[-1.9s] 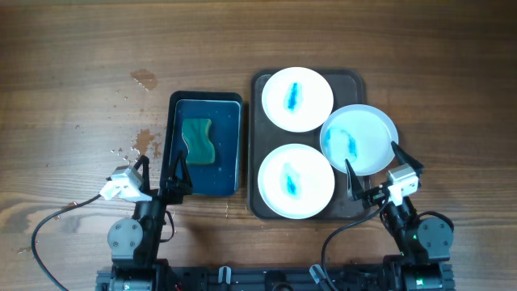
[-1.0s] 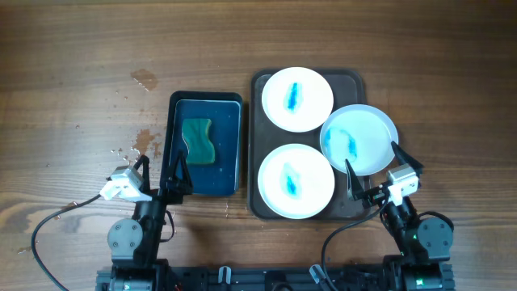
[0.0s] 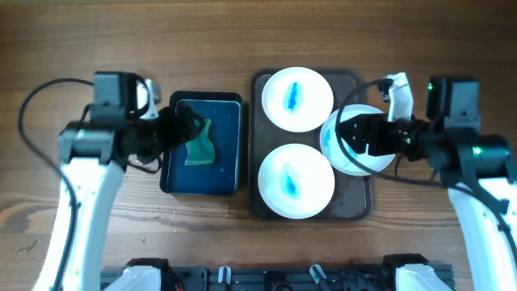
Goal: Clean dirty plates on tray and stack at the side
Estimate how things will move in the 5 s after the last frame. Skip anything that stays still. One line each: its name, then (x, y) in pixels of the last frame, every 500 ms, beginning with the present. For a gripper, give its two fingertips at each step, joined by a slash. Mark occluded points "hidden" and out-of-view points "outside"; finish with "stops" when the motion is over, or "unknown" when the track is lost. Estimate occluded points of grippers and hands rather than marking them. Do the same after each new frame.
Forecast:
green and yellow sponge: (199, 142) (200, 146) (200, 145) (200, 147) (198, 153) (208, 144) (268, 155) (283, 160) (295, 161) (300, 164) (276, 157)
white plate: (296, 181) (296, 181) (296, 181) (296, 181) (296, 181) (296, 180) (293, 172) (290, 168) (291, 164) (291, 166) (291, 161)
robot's left gripper: (170, 140)/(202, 123) (201, 153)/(202, 153) (192, 130)/(202, 127) (189, 140)/(204, 135) (194, 140)/(194, 140) (201, 131)/(201, 131) (272, 129)/(272, 129) (276, 154)/(276, 154) (304, 150)/(304, 150) (300, 170)/(300, 170) (263, 150)/(263, 150)
robot's right gripper: (338, 128)/(359, 126) (340, 133)/(358, 132) (341, 132)/(359, 132) (350, 143)/(374, 147) (336, 167)/(352, 170) (327, 171)/(336, 173) (326, 172)/(327, 172) stops

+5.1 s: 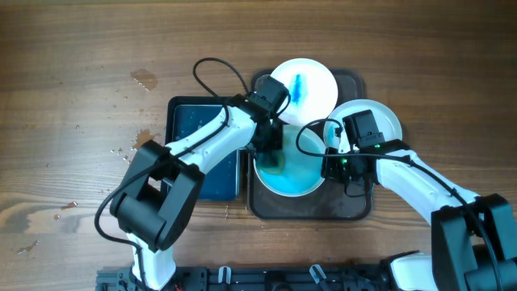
green and yellow sponge: (271, 156) (306, 162) (268, 163) (267, 145) (262, 142) (260, 149) (232, 154) (199, 158) stops
white plate: (291, 160) (292, 161) (290, 167) (290, 167) (290, 167) (291, 168) (288, 161) (285, 152) (221, 119) (210, 116) (220, 116)
robot's left gripper: (272, 146)/(272, 146) (317, 163)/(317, 163) (266, 158)/(267, 158) (263, 139)/(263, 139) (208, 135)/(225, 130) (263, 145)/(263, 145) (205, 136)/(205, 135) (166, 136)/(199, 120) (129, 135)/(163, 111) stops
robot's right gripper: (325, 172)/(325, 172) (326, 171)/(326, 171) (325, 172)/(326, 172) (325, 172)/(326, 172) (325, 172)/(326, 172) (325, 172)/(325, 172) (323, 169)/(324, 169) (323, 147)/(323, 147) (257, 106)/(257, 105) (234, 106)/(234, 106) (236, 103)/(236, 103)

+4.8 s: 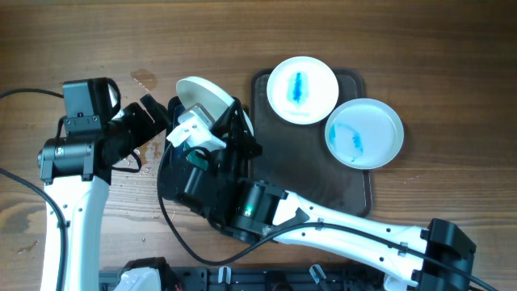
white plate: (215, 113) (227, 120) (326, 129) (425, 137) (412, 137) (406, 136) stops
pale bluish plate: (364, 133) (364, 133) (364, 133) (364, 133) (362, 134) (359, 131) (316, 164) (305, 172) stops
robot's left gripper: (129, 135)/(163, 111) (129, 135)/(163, 111) (129, 136)/(164, 111) (129, 136)/(164, 111) (129, 136)/(164, 111) (129, 136)/(164, 111) (139, 134)/(172, 110) (203, 159)/(205, 158) (201, 149)/(213, 145) (198, 151)/(215, 147) (195, 154)/(213, 150)
robot's right gripper: (235, 104)/(236, 103) (260, 104)/(260, 104) (479, 113)/(480, 114) (443, 166)/(444, 166) (398, 114)/(416, 124) (396, 144)/(396, 144) (340, 174)/(348, 177) (348, 150)/(357, 151) (348, 162)/(358, 165) (340, 168)/(349, 170) (340, 171)/(349, 172)

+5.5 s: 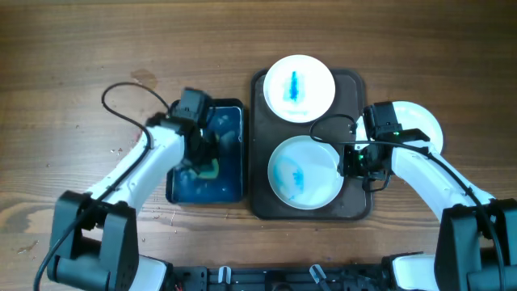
green and yellow sponge: (204, 162) (270, 147) (295, 151) (309, 158) (288, 148) (279, 147) (277, 149) (216, 155) (197, 156) stops
pale bluish plate: (305, 172) (304, 168) (302, 162) (301, 163) (301, 160) (300, 160) (300, 161) (302, 162) (274, 148) (232, 131) (224, 131)
robot's left gripper: (205, 158)/(205, 158) (277, 137)/(277, 137) (276, 156)/(276, 156) (321, 165)/(321, 165) (270, 151)/(270, 151) (327, 163)/(327, 163) (279, 155)/(279, 155) (202, 128)/(202, 128) (168, 136)/(206, 121) (118, 124)/(155, 98) (118, 124)/(155, 98)
robot's right gripper: (339, 169)/(349, 171) (338, 167)/(338, 167) (336, 168)/(337, 168) (336, 168)/(336, 168) (335, 169)/(335, 169) (336, 169)/(336, 169) (335, 169)/(335, 169) (335, 163)/(336, 163) (327, 140)/(327, 140) (256, 117)/(257, 117) (244, 125)/(244, 125)

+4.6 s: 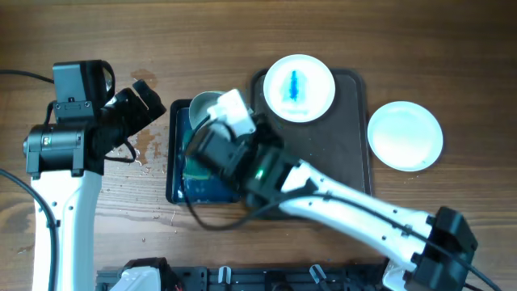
pale bluish plate: (224, 128) (224, 132) (225, 133) (333, 79) (410, 137) (406, 135) stops
white plate: (299, 88) (299, 88) (299, 88) (299, 88) (299, 88) (299, 88) (301, 97) (302, 122) (302, 146) (302, 151) (302, 151)
robot's left gripper: (118, 124)/(155, 98) (118, 124)/(155, 98) (118, 124)/(155, 98) (118, 124)/(155, 98) (118, 124)/(155, 98) (118, 124)/(155, 98) (118, 124)/(155, 98) (119, 124)/(157, 98) (192, 158)/(203, 154) (192, 150)/(208, 144) (204, 162)/(204, 162)
robot's right gripper: (255, 115)/(255, 114) (244, 124)/(245, 124) (245, 124)/(245, 124) (329, 86)/(329, 86) (442, 160)/(444, 163) (339, 81)/(355, 81) (338, 94)/(338, 94) (338, 157)/(339, 158) (343, 136)/(354, 137) (342, 137)/(355, 138) (341, 139)/(358, 142)

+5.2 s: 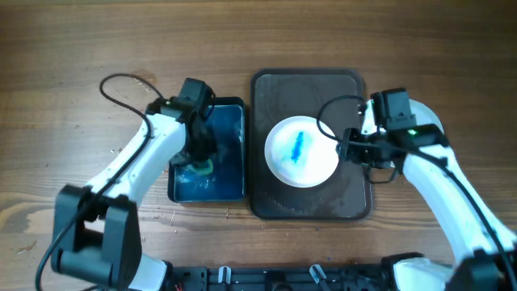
green and yellow sponge: (200, 158) (265, 108) (280, 141) (307, 138) (292, 135) (288, 150) (301, 164) (278, 146) (295, 161) (225, 136) (207, 164)
robot's left gripper: (200, 159)/(200, 159) (263, 116)/(263, 116) (294, 151)/(294, 151) (314, 134)/(314, 134) (288, 121)/(288, 121) (281, 156)/(281, 156) (304, 182)/(304, 182) (277, 142)/(277, 142) (302, 174)/(302, 174) (210, 130)/(210, 130) (176, 148)/(214, 133)
robot's right gripper: (337, 149)/(356, 153) (333, 150)/(334, 150) (329, 153)/(329, 153) (330, 156)/(330, 156) (330, 157)/(331, 157) (329, 159)/(329, 159) (329, 159)/(329, 159) (328, 160)/(328, 160) (329, 160)/(329, 160) (328, 157)/(328, 157) (339, 155)/(340, 156)

